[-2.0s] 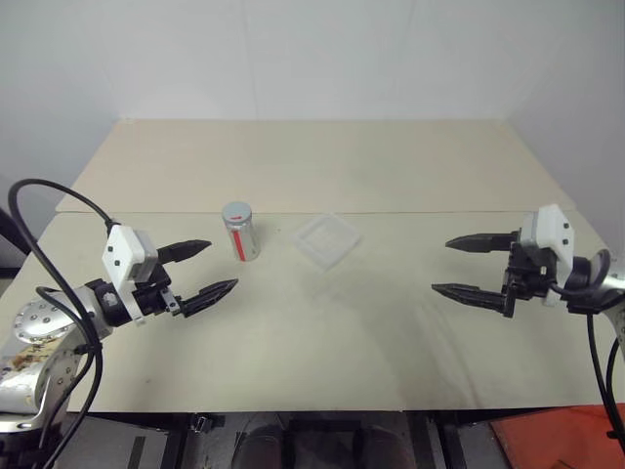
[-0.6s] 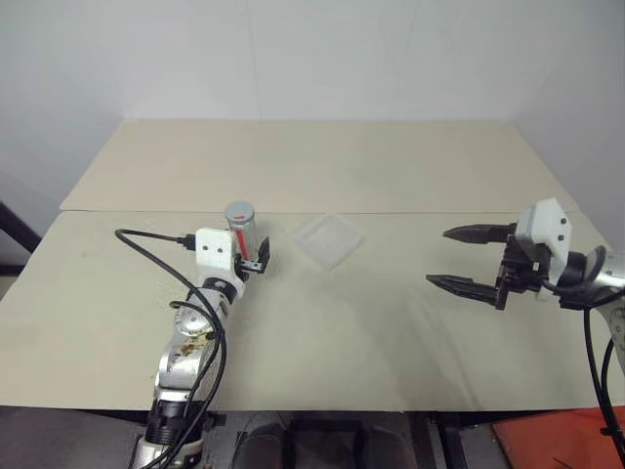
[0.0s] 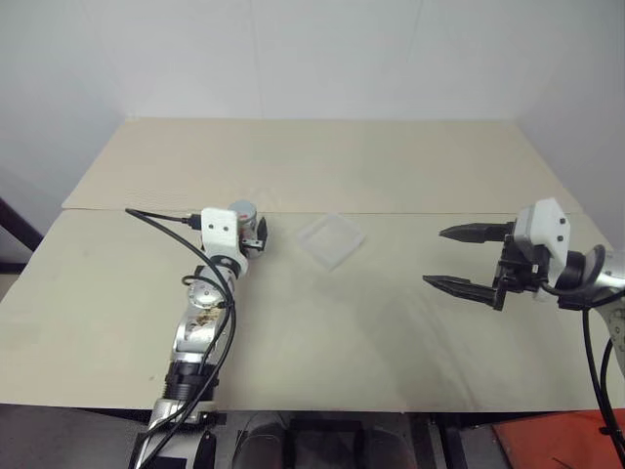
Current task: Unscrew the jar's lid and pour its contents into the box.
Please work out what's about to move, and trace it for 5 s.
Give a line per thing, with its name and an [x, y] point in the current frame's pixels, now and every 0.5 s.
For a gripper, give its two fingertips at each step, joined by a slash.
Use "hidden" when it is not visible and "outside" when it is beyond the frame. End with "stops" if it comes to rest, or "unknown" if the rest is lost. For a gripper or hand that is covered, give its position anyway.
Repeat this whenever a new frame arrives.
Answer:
silver jar with red stripe: [246, 233] [251, 228] [251, 206] [298, 236] [309, 234] [307, 234] [306, 242] [295, 252] [292, 242] stops
gray lid with red arrow: [242, 211] [248, 206] [246, 183] [294, 206] [306, 203] [304, 204] [303, 216] [293, 227] [288, 214] [291, 208] [290, 208]
left gripper: [226, 220]/[264, 217] [235, 214]/[265, 212] [241, 191]/[269, 199] [304, 210]/[309, 236] [313, 207]/[318, 235] [312, 207]/[318, 235] [314, 217]/[320, 249] [307, 229]/[312, 261] [302, 217]/[309, 246] [303, 212]/[311, 239] [303, 212]/[310, 239]
right gripper: [438, 233]/[422, 278] [438, 230]/[421, 273] [394, 203]/[379, 250] [312, 182]/[295, 228] [303, 185]/[282, 221] [296, 187]/[279, 217] [286, 199]/[280, 236] [268, 213]/[277, 252] [300, 196]/[294, 243] [290, 182]/[274, 223] [297, 177]/[278, 214]

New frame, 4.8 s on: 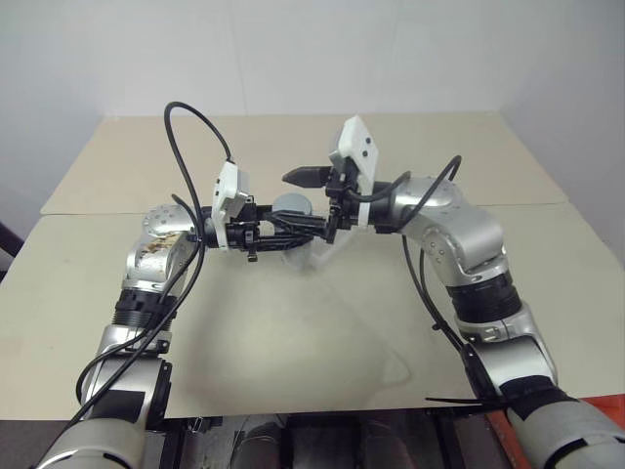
right gripper: [282, 178]/[264, 216] [319, 176]/[300, 210] [351, 177]/[332, 210] [313, 179]/[293, 215] [304, 177]/[284, 215] [322, 175]/[302, 211] [340, 175]/[321, 210] [313, 179]/[297, 217] [282, 180]/[267, 219] [282, 181]/[267, 218] [310, 176]/[293, 211]

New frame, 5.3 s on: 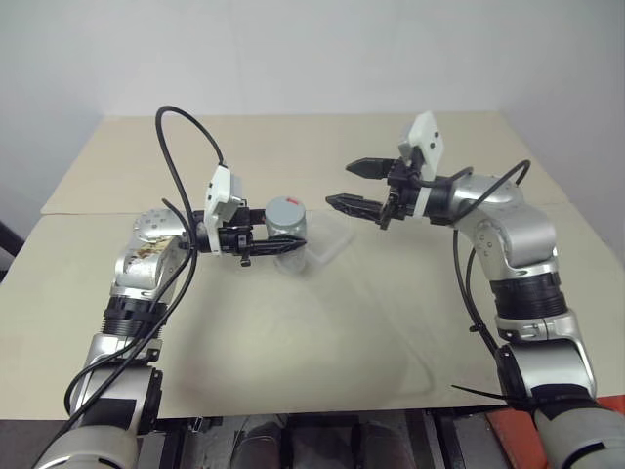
right gripper: [345, 168]/[325, 199] [324, 175]/[309, 215] [285, 179]/[267, 217] [293, 181]/[275, 220] [309, 178]/[292, 218] [324, 174]/[309, 215] [306, 175]/[287, 216] [296, 179]/[277, 218] [289, 182]/[270, 220] [286, 183]/[267, 219] [282, 188]/[267, 216]

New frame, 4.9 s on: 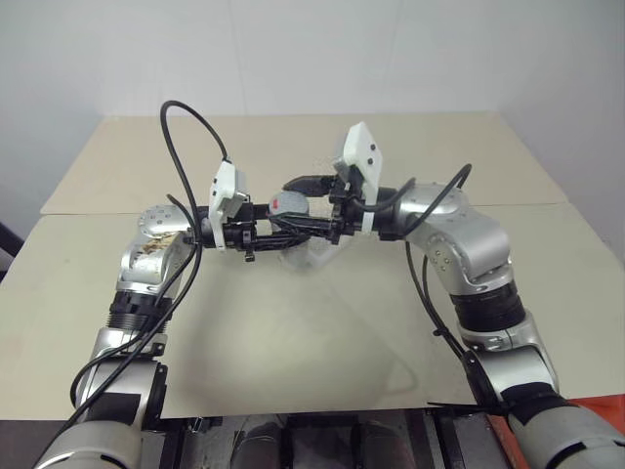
silver jar with red stripe: [292, 235] [292, 239] [288, 251] [275, 235] [265, 221] [286, 207] [308, 192] [315, 187] [283, 207] [256, 225] [256, 227]
gray lid with red arrow: [289, 206] [295, 195] [332, 160] [374, 214] [408, 257] stops
left gripper: [302, 210]/[311, 236] [302, 215]/[310, 241] [298, 230]/[305, 256] [283, 214]/[294, 238] [270, 198]/[284, 223] [295, 197]/[307, 211] [321, 195]/[329, 199] [328, 195]/[337, 193] [281, 203]/[301, 203] [242, 211]/[270, 213] [231, 224]/[273, 232]
right gripper: [282, 188]/[267, 216] [287, 177]/[273, 205] [325, 139]/[310, 169] [375, 191]/[354, 216] [415, 230]/[390, 254] [407, 219]/[384, 245] [399, 209]/[378, 236] [395, 204]/[375, 232] [395, 205]/[377, 235] stops

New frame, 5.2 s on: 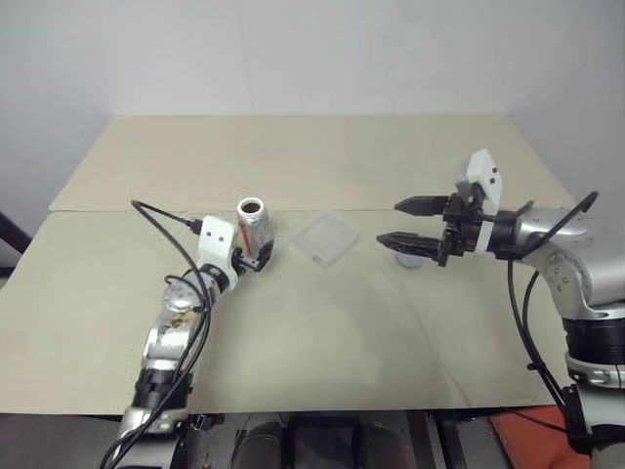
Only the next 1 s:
left gripper: [227, 230]/[273, 239] [215, 230]/[245, 262] [208, 224]/[227, 272]
right gripper: [394, 207]/[376, 238] [405, 218]/[388, 252] [414, 224]/[396, 259]

